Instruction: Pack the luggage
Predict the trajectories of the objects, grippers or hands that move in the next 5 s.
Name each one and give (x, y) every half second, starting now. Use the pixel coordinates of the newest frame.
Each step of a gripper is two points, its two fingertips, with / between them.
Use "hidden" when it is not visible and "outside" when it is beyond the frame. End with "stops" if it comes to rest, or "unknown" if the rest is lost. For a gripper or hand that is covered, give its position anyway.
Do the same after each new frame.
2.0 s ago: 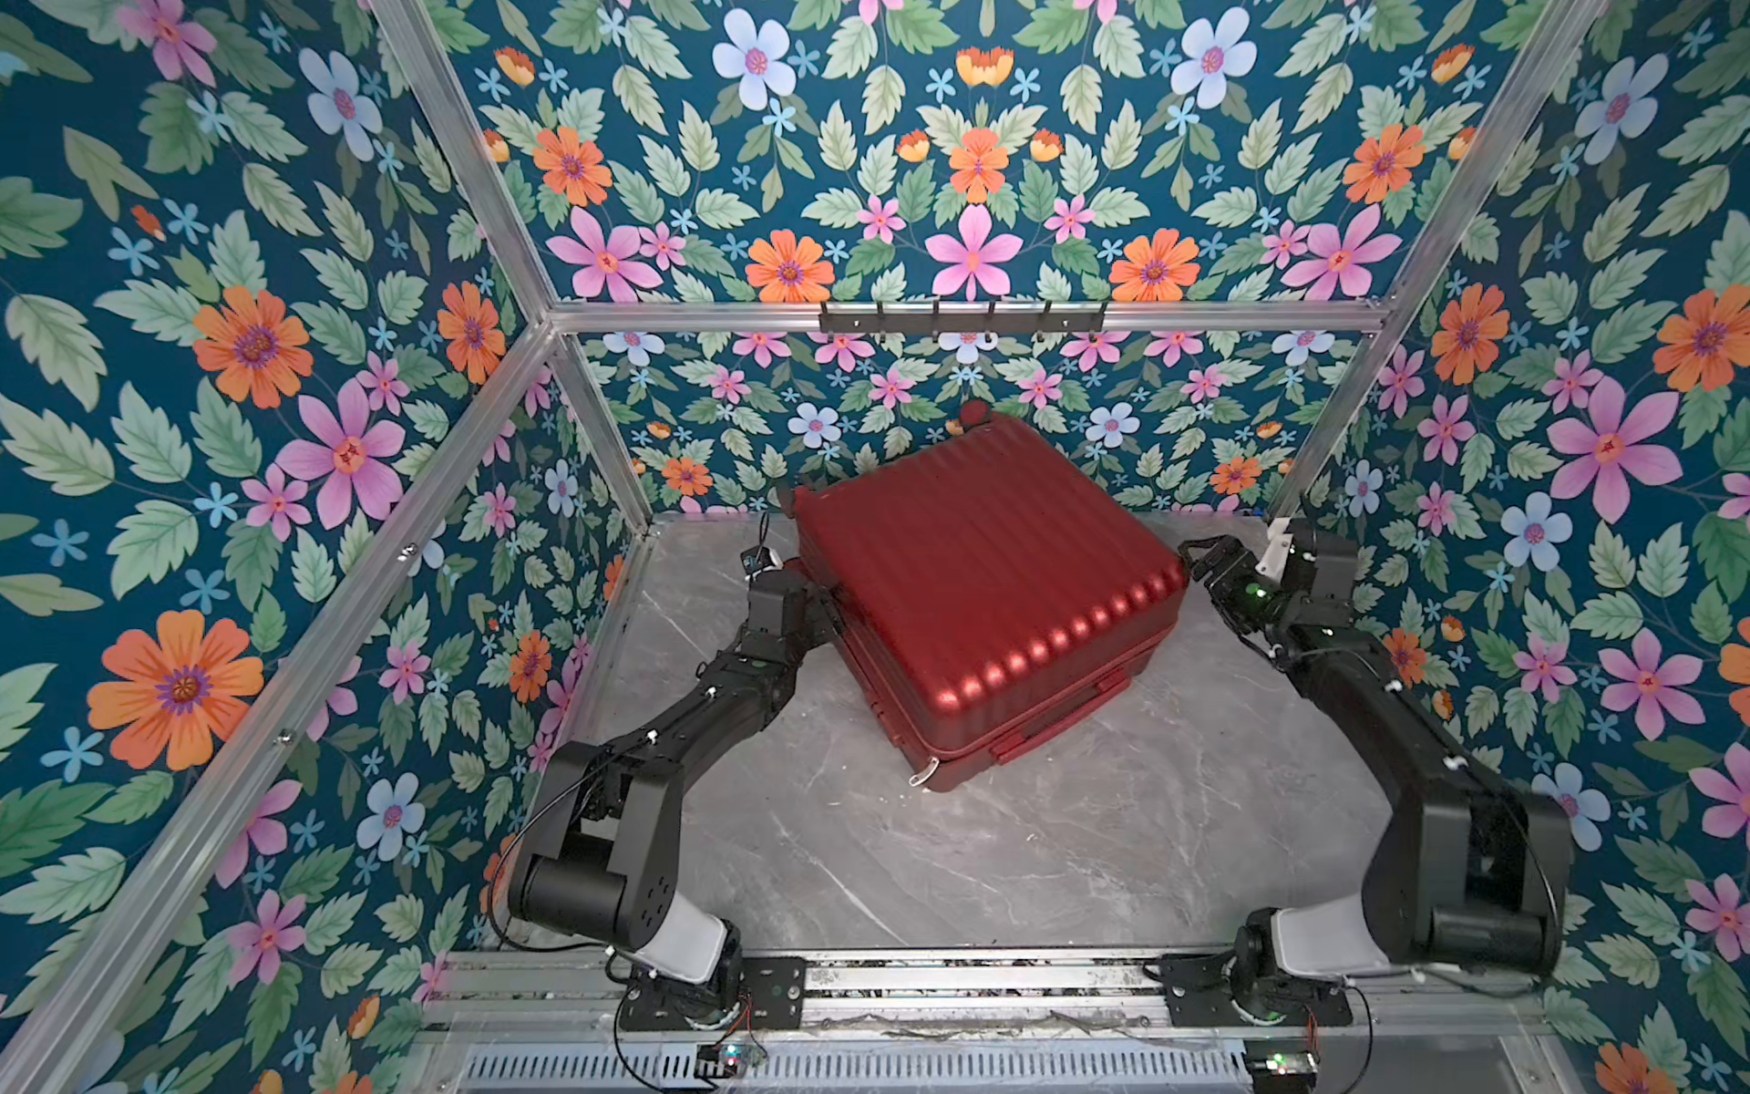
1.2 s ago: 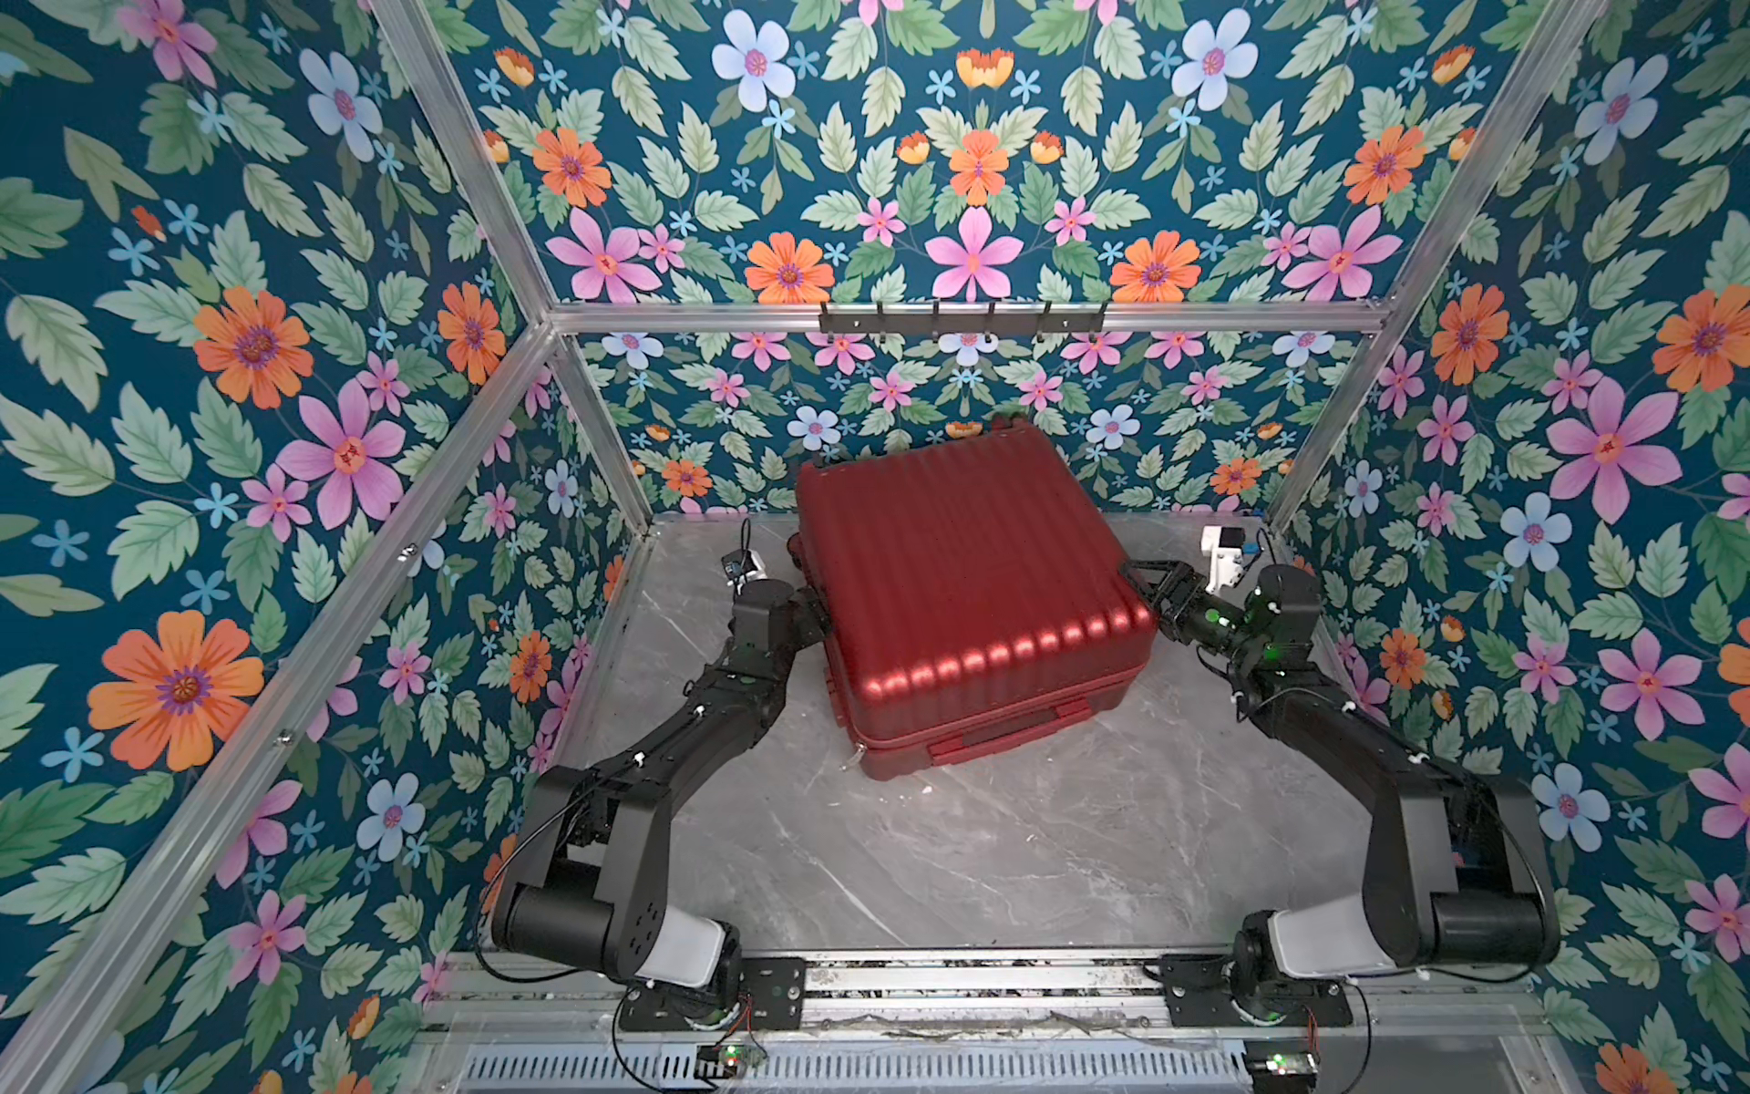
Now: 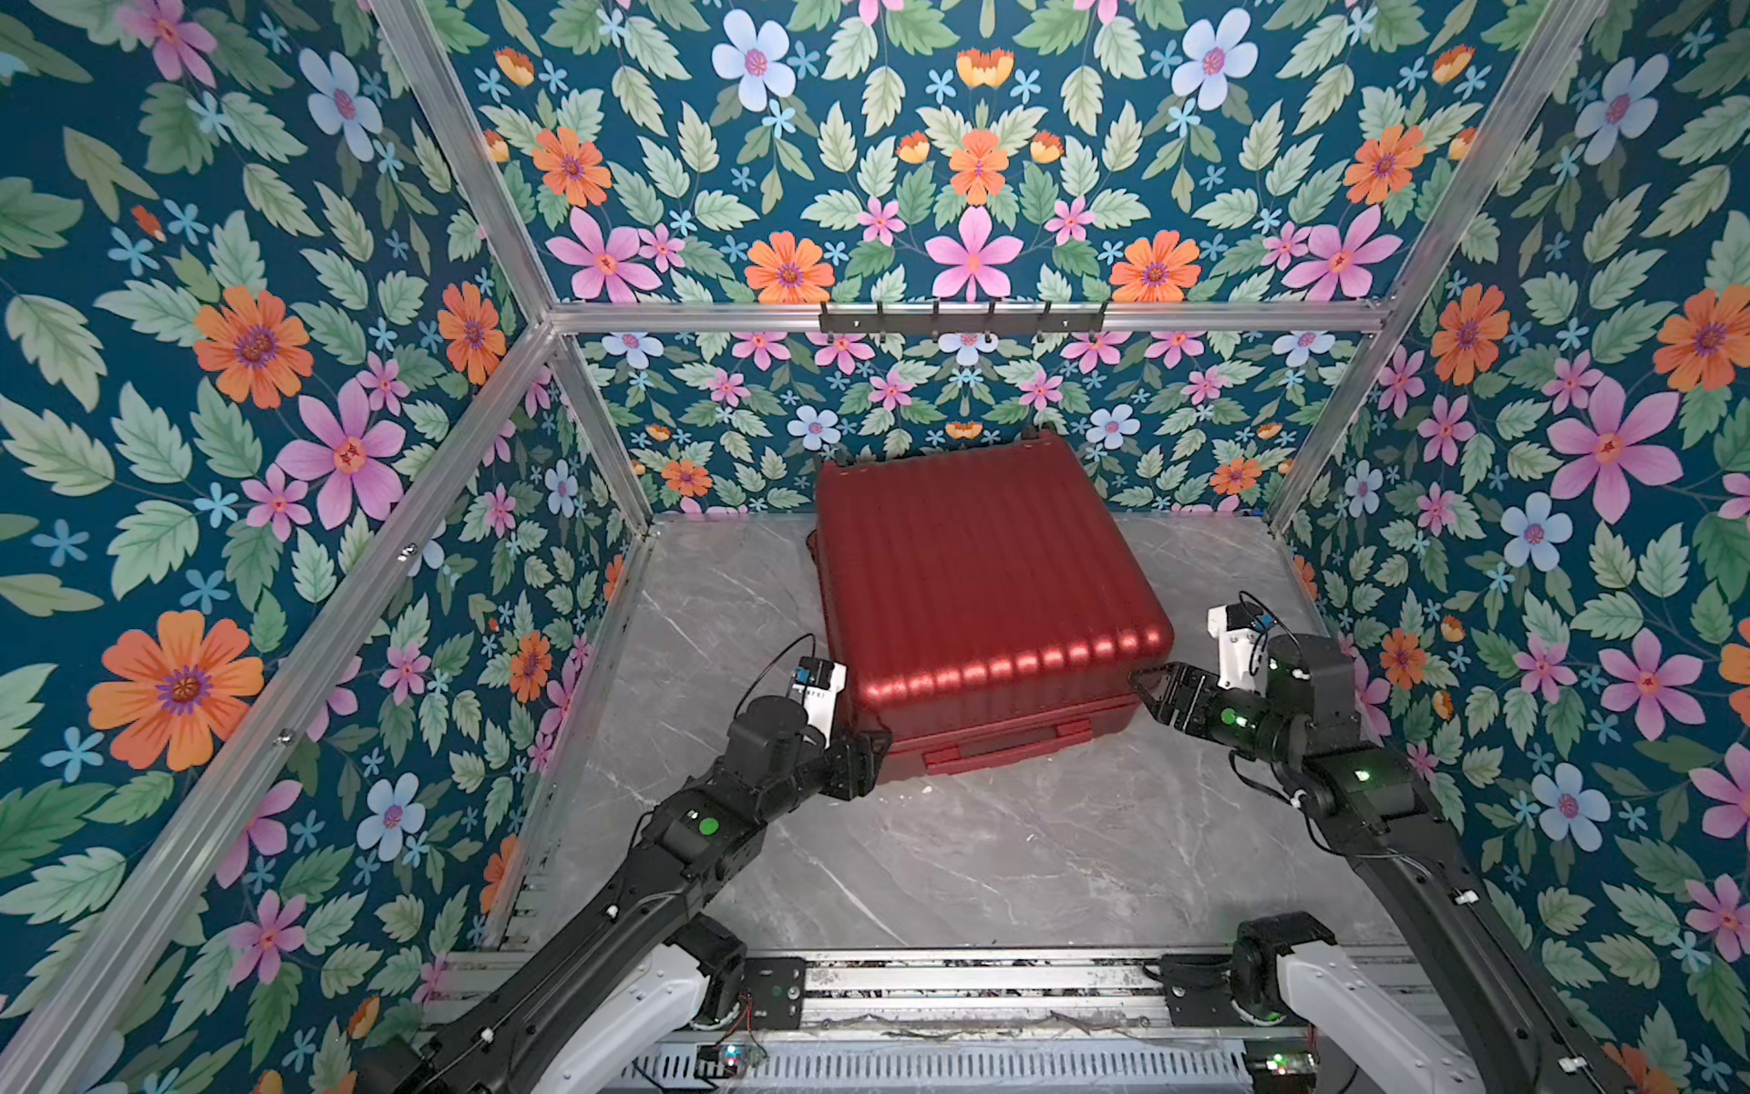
robot's left gripper: (848, 729)/(891, 738) (852, 697)/(899, 703) (854, 677)/(893, 689) (842, 723)/(869, 732) (852, 722)/(872, 729) (866, 719)/(877, 722) (856, 728)/(857, 729) (850, 730)/(853, 730) (847, 719)/(867, 726) (852, 709)/(863, 713) (852, 706)/(853, 706)

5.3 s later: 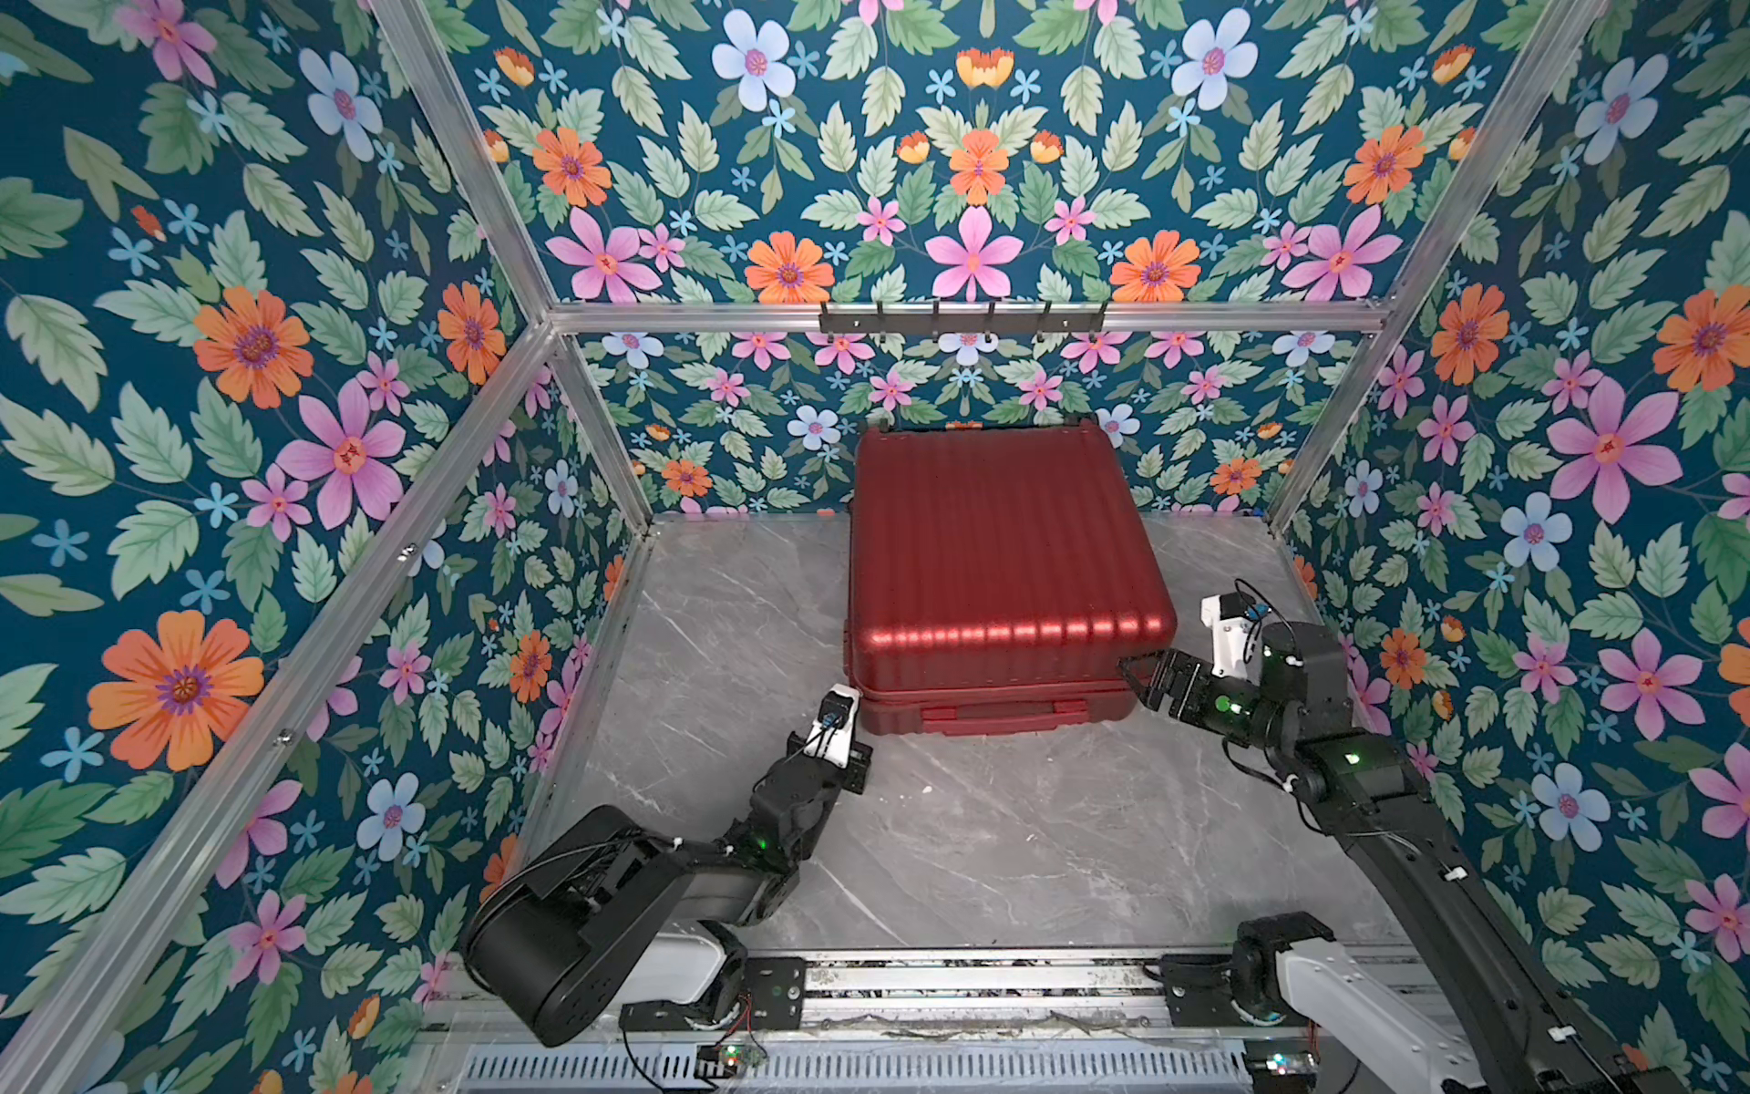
robot's left gripper: (857, 705)/(858, 706) (859, 706)/(860, 706) (862, 711)/(863, 712) (877, 726)/(878, 727) (880, 742)/(881, 743) (868, 728)/(887, 737) (877, 720)/(884, 724) (875, 717)/(877, 718) (875, 717)/(876, 718) (877, 717)/(878, 717) (891, 716)/(891, 716)
robot's right gripper: (1118, 663)/(1161, 679) (1173, 599)/(1198, 638) (1155, 588)/(1162, 621) (1159, 589)/(1169, 621) (1159, 584)/(1171, 618) (1158, 584)/(1170, 618) (1158, 585)/(1170, 620) (1153, 585)/(1179, 610) (931, 699)/(974, 694) (893, 686)/(942, 677) (876, 675)/(923, 667)

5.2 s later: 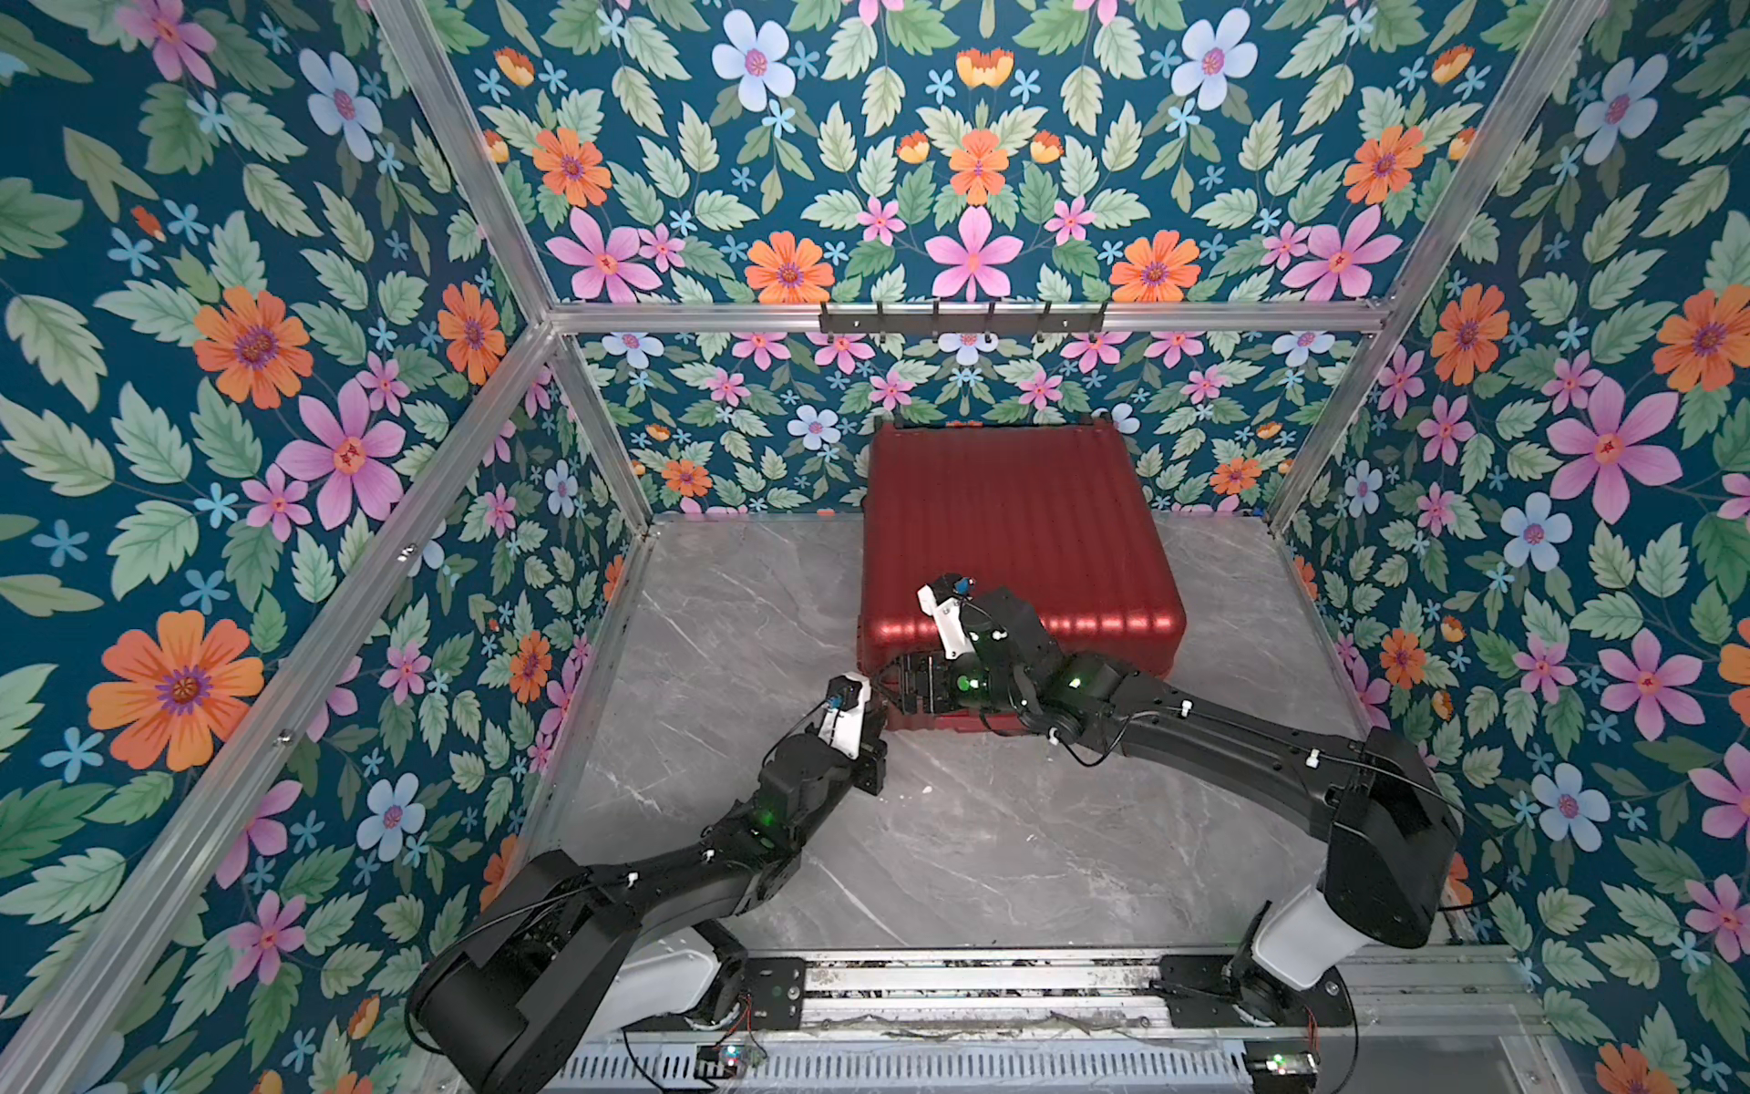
red hard-shell suitcase: (1014, 577) (1014, 577) (1014, 577) (1002, 577) (943, 585) (900, 588) (900, 588) (900, 588) (889, 588) stops
robot's left gripper: (893, 715)/(893, 716) (905, 715)/(906, 715) (908, 713)/(909, 713) (924, 711)/(925, 712) (962, 724)/(963, 724) (983, 730)/(984, 731) (985, 729)/(986, 730) (1015, 732)/(1016, 733) (1027, 727)/(1028, 728) (991, 740)/(1035, 767) (890, 769)/(922, 757)
robot's right gripper: (877, 672)/(924, 666) (978, 624)/(1032, 620) (1160, 590)/(1204, 621) (1123, 582)/(1154, 608) (1056, 606)/(1089, 628) (1025, 629)/(1060, 648) (1063, 651)/(1087, 664) (1039, 667)/(1064, 678) (1033, 662)/(1063, 673) (1053, 686)/(1089, 698) (1026, 747)/(1060, 743)

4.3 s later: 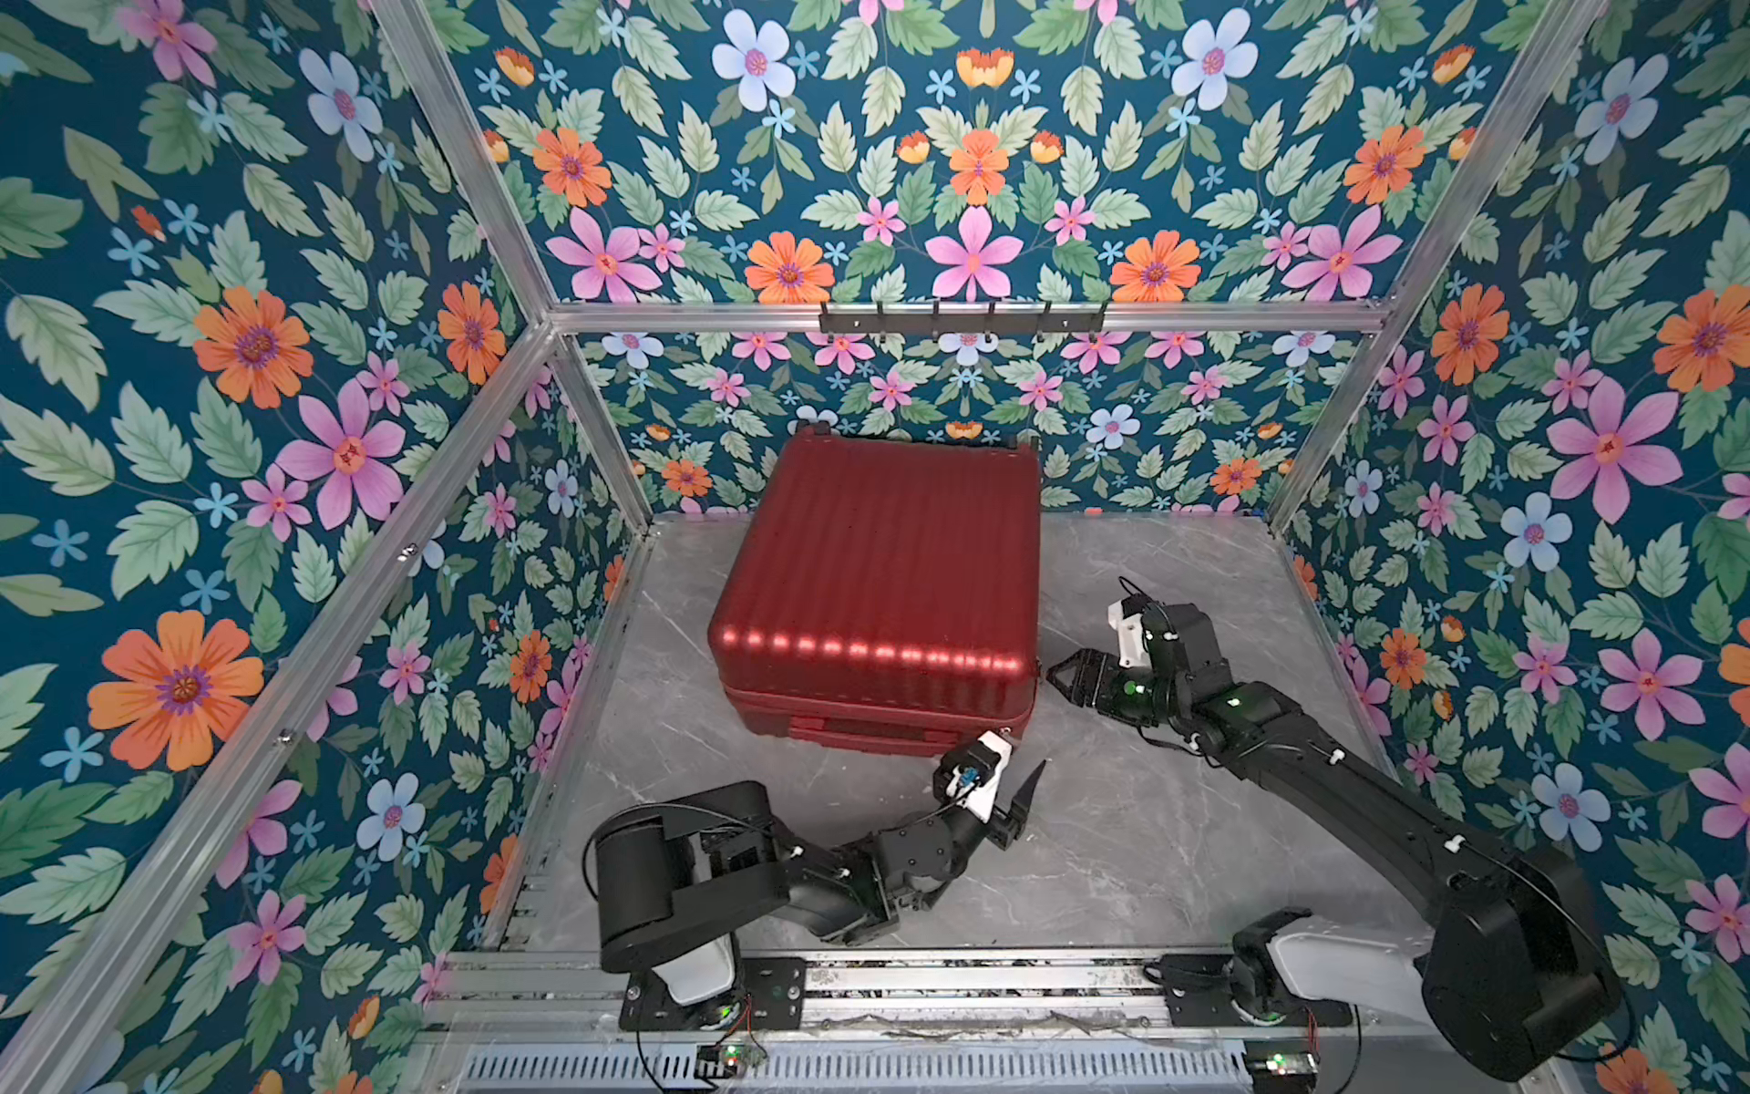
robot's left gripper: (1000, 733)/(1043, 763) (924, 753)/(963, 752) (864, 763)/(885, 740) (849, 762)/(860, 736) (857, 763)/(863, 745) (869, 740)/(875, 719) stops
robot's right gripper: (1047, 675)/(1082, 689) (1044, 731)/(1078, 733) (1008, 759)/(1042, 750) (983, 754)/(1016, 745) (989, 732)/(1017, 730) (1004, 734)/(1013, 733) (1008, 734)/(1010, 734) (1016, 726)/(1049, 721) (991, 727)/(1028, 723) (1000, 723)/(1020, 722) (1011, 720)/(1017, 719)

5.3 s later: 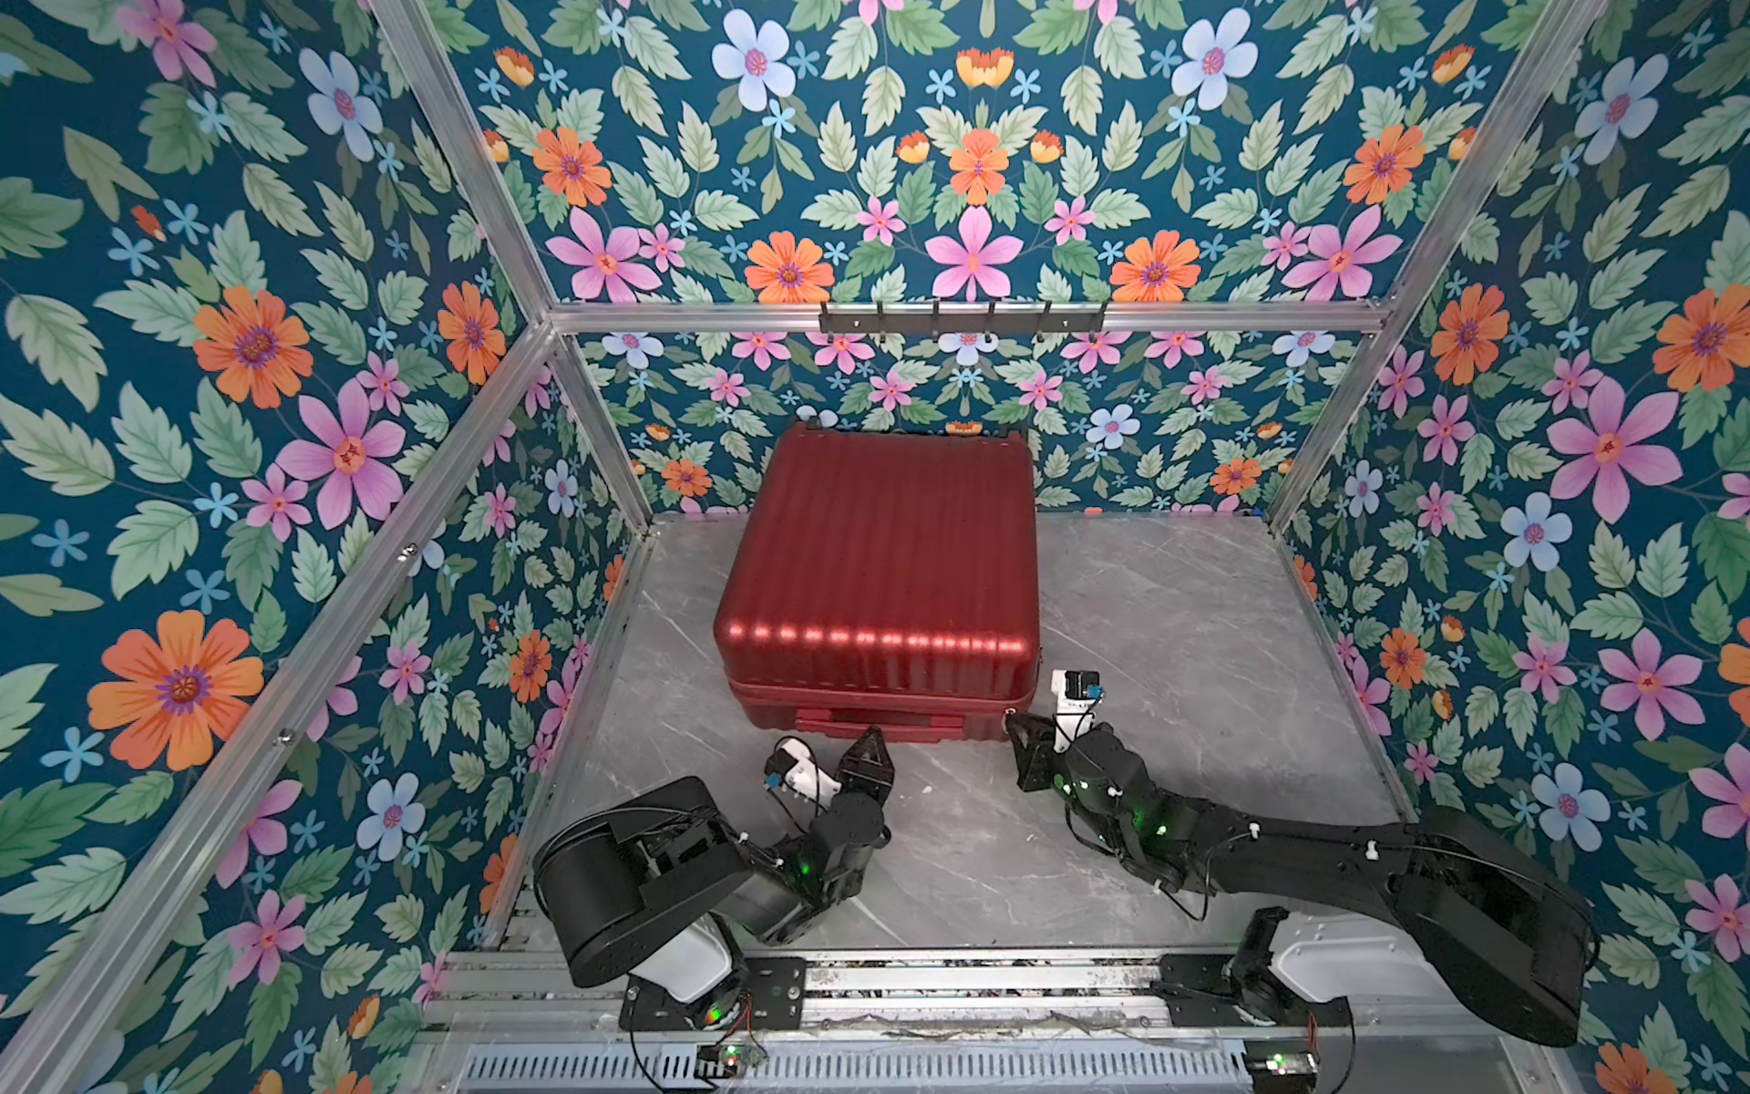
robot's left gripper: (867, 743)/(873, 730) (868, 742)/(874, 729) (871, 740)/(877, 728) (869, 741)/(876, 728) (868, 741)/(875, 729) (868, 742)/(874, 729) (866, 749)/(879, 725) (876, 746)/(882, 723) (889, 726)/(891, 710) (895, 720)/(895, 712) (884, 730)/(884, 720)

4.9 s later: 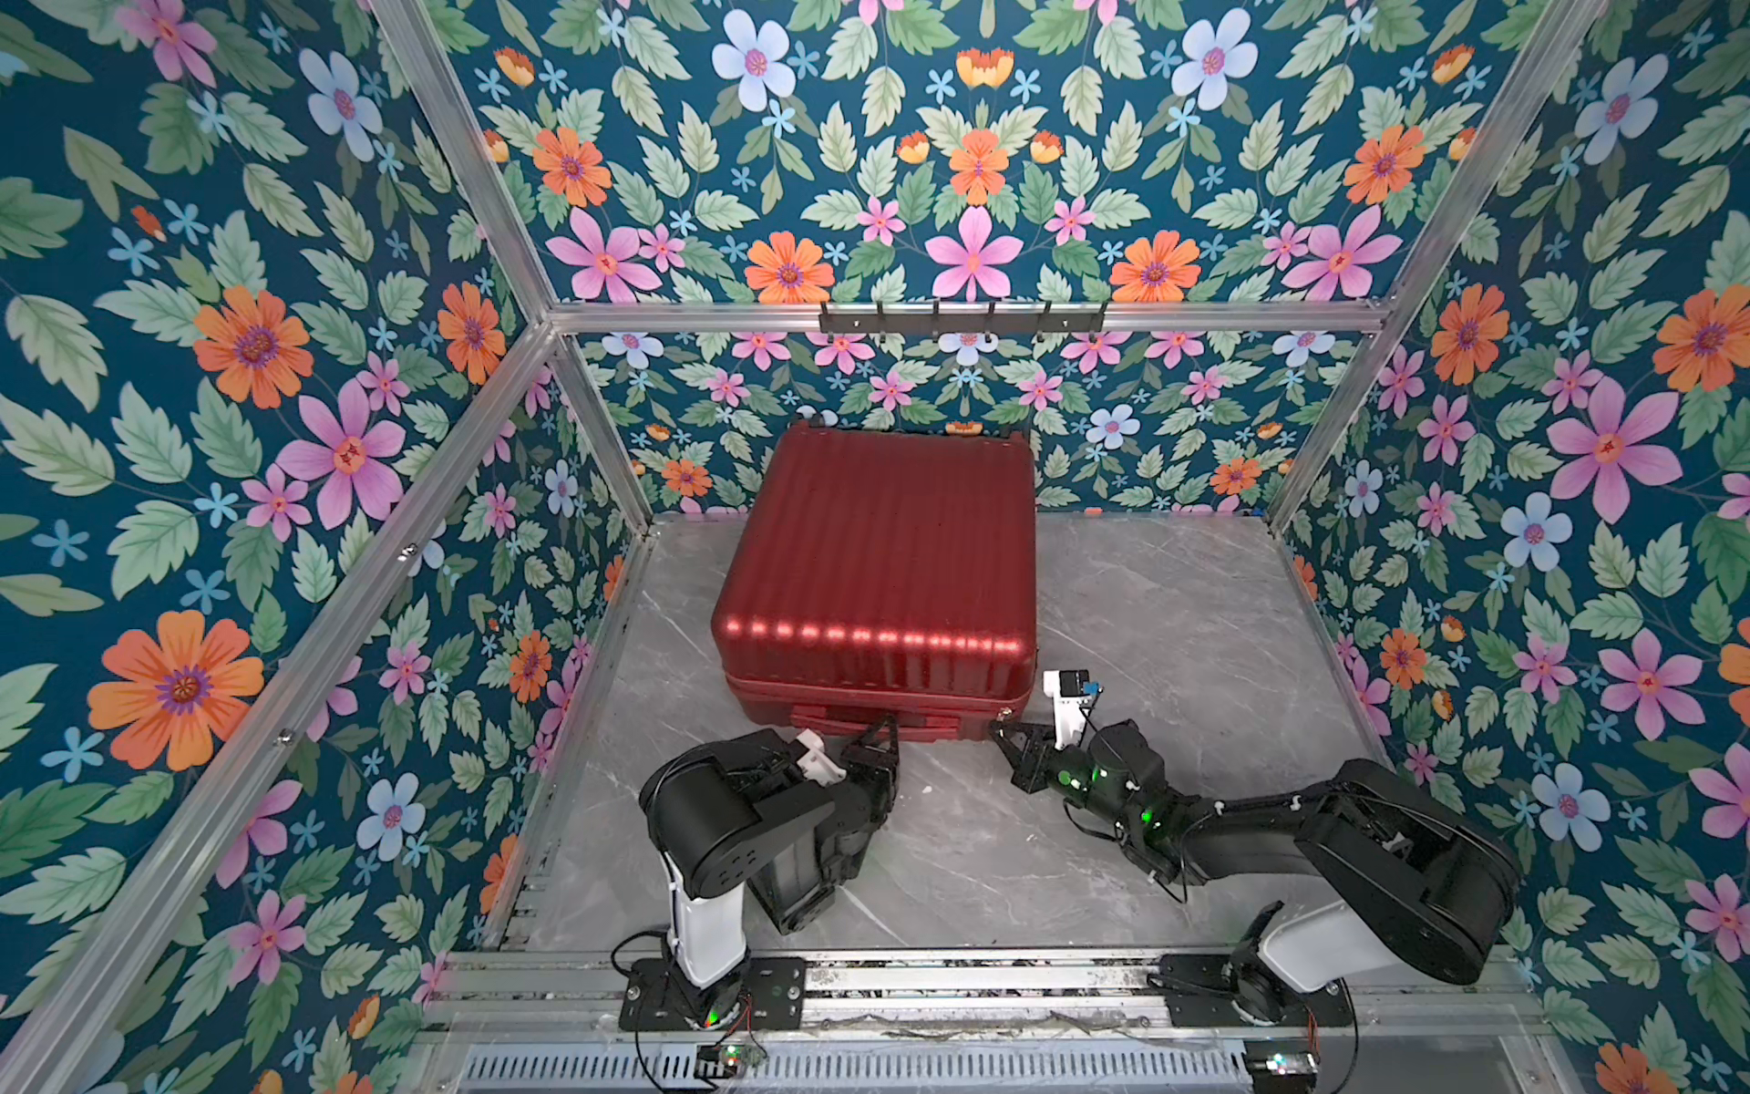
robot's right gripper: (993, 725)/(994, 724) (1012, 724)/(1013, 724) (1032, 713)/(1033, 713) (1062, 702)/(1063, 702) (1083, 696)/(1084, 696) (1038, 738)/(1059, 734) (1014, 732)/(1031, 741) (1008, 730)/(1023, 739) (998, 723)/(1010, 731) stops

